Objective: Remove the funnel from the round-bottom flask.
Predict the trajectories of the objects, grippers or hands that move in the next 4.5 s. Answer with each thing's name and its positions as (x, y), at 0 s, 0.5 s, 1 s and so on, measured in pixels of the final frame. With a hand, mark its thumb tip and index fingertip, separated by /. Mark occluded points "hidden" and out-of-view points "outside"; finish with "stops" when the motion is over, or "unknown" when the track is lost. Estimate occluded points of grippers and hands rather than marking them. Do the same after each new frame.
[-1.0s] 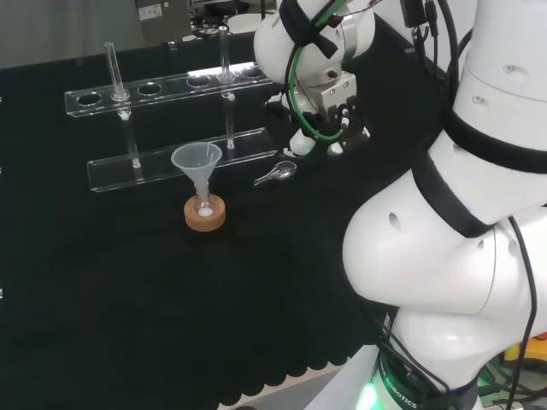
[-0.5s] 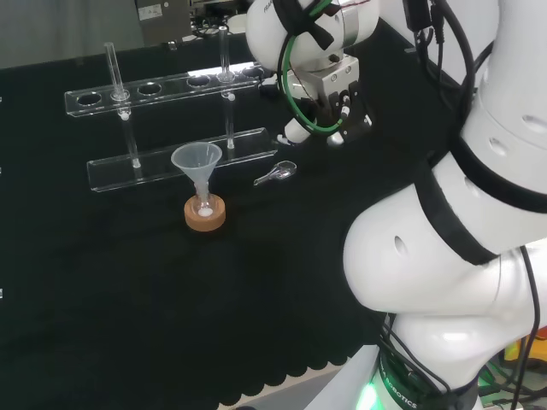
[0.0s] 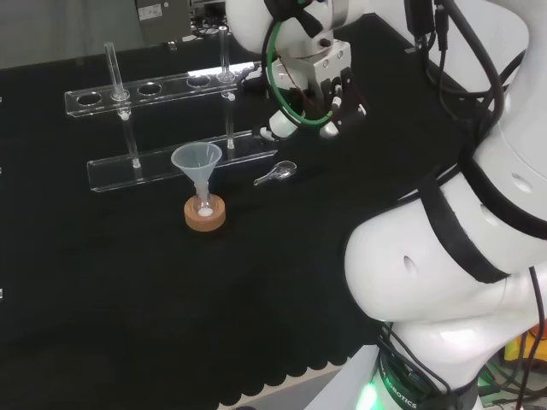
translucent plastic funnel: (197, 165) (197, 165) (197, 165) (197, 165) (198, 165) (198, 165) (199, 166) (199, 163) (199, 155) (199, 148)
robot hand: (256, 134)/(241, 88) (227, 140)/(206, 91) (204, 149)/(185, 97) (194, 161)/(173, 111) (192, 174)/(167, 128) (197, 178)/(170, 137) (201, 181)/(173, 147) (203, 180)/(175, 150) (203, 171)/(177, 144) (202, 162)/(179, 138)

